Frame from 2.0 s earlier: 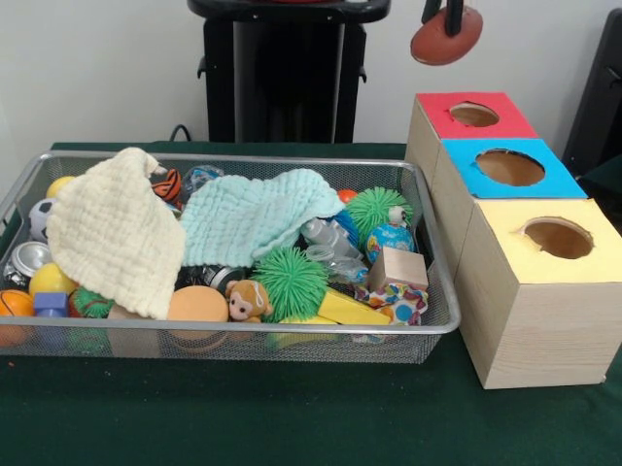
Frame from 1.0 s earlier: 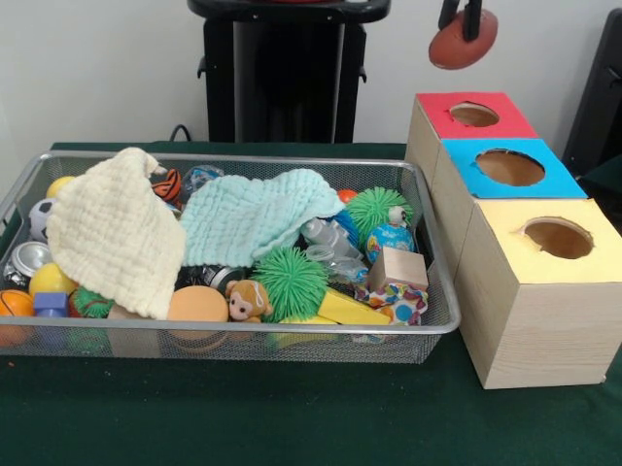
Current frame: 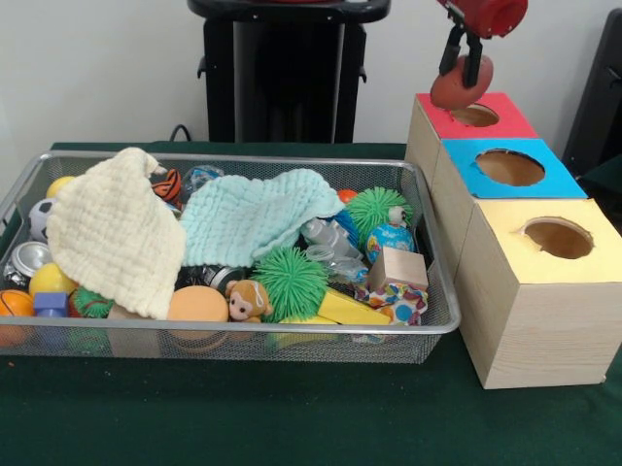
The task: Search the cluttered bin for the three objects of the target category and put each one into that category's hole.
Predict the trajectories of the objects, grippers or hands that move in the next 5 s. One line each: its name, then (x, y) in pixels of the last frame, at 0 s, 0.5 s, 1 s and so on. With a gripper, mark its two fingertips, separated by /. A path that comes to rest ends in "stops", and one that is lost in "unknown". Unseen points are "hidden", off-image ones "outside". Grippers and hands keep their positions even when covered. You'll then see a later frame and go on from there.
brown toy football: (462, 83) (475, 104) (492, 106) (501, 104) (508, 108) (509, 113) (513, 111) (517, 107) (510, 99) (500, 92) (499, 95)
gripper: (448, 81)/(444, 78) (463, 101)/(459, 97) (482, 104)/(477, 101) (494, 100)/(489, 96) (501, 105)/(496, 102) (502, 115)/(497, 112) (504, 109)/(500, 106) (512, 104)/(507, 101) (504, 96)/(499, 93) (493, 89)/(489, 86) (492, 96)/(487, 94)

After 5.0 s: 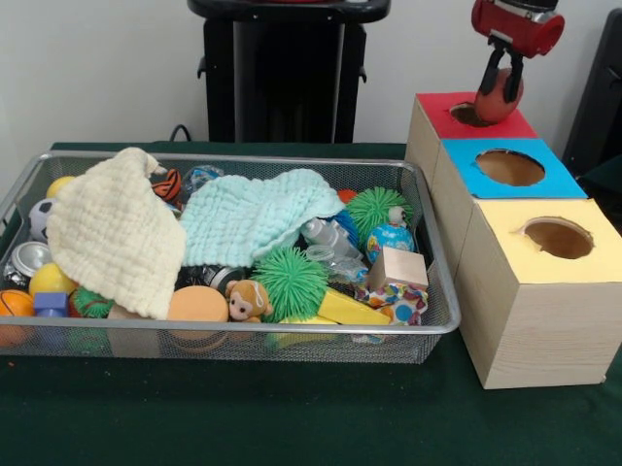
gripper: (491, 96)/(487, 94) (485, 105)/(480, 102) (470, 111)/(469, 110) (452, 105)/(452, 105) (450, 101)/(450, 101) (446, 100)/(446, 100) (413, 104)/(413, 104) (366, 112)/(366, 112) (335, 130)/(335, 130) (317, 164)/(317, 164) (341, 180)/(341, 180)

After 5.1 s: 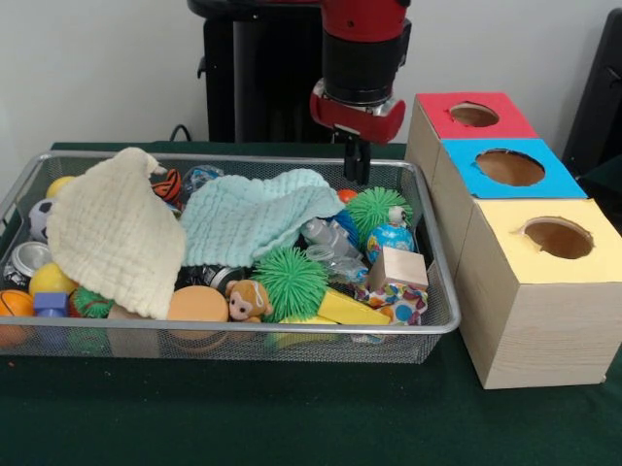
gripper: (348, 180)/(348, 180) (373, 173)/(373, 173) (363, 155)/(363, 155) (326, 153)/(326, 153) (313, 152)/(313, 152) (313, 158)/(301, 155) (324, 163)/(292, 153) (324, 175)/(292, 166) (316, 211)/(283, 200) (294, 233)/(259, 222) (279, 254)/(243, 243)

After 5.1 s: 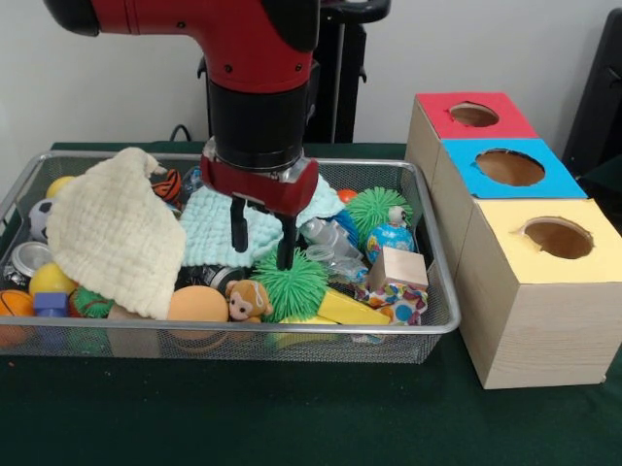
gripper: (276, 262)/(240, 251) (278, 281)/(243, 269) (286, 285)/(252, 275) (288, 273)/(255, 263) (273, 267)/(240, 257) (271, 274)/(239, 263) (266, 281)/(234, 270) (255, 300)/(223, 287) (260, 317)/(227, 304) (278, 317)/(245, 304) (264, 314)/(264, 314)

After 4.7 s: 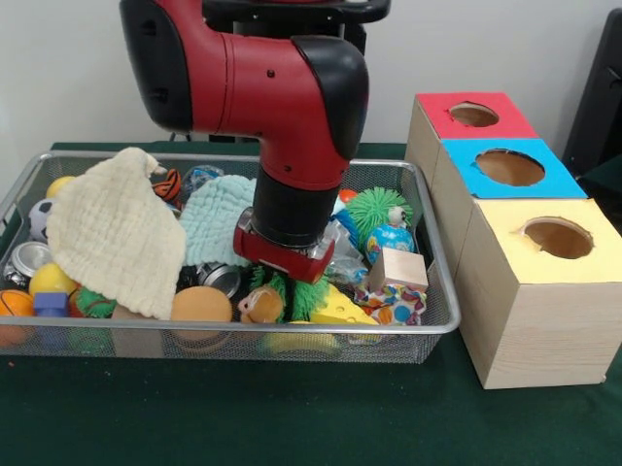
plush monkey: (259, 314) (257, 313) (254, 308) (254, 283) (249, 257) (251, 221) (294, 169) (342, 143) (348, 134) (377, 119) (409, 101)
green spiky ball: (290, 289) (290, 287) (290, 284) (301, 273) (302, 252) (307, 219) (349, 165) (394, 140) (397, 131) (424, 115) (454, 97)
gripper: (274, 315)/(259, 310) (264, 312)/(264, 312) (262, 307)/(262, 307) (267, 283)/(267, 283) (264, 259)/(264, 259) (264, 230)/(264, 230) (295, 178)/(295, 178) (358, 145)/(358, 145) (359, 138)/(359, 138) (386, 123)/(386, 123) (413, 109)/(413, 109)

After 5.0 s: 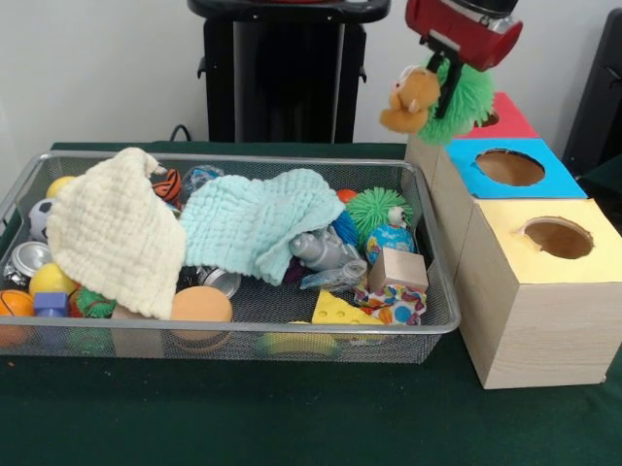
plush monkey: (409, 101) (469, 60) (522, 24) (503, 39) (477, 63) (470, 73) (479, 75) (486, 78) (491, 80) (496, 80) (497, 80)
green spiky ball: (454, 97) (511, 60) (562, 26) (541, 39) (514, 63) (508, 74) (516, 76) (523, 78) (528, 79) (533, 78) (535, 78)
gripper: (413, 109)/(413, 109) (478, 67)/(478, 67) (529, 32)/(529, 32) (512, 45)/(512, 45) (487, 71)/(487, 71) (480, 79)/(480, 79) (489, 80)/(489, 80) (495, 83)/(495, 83) (499, 84)/(499, 84) (507, 84)/(507, 84) (507, 84)/(507, 84)

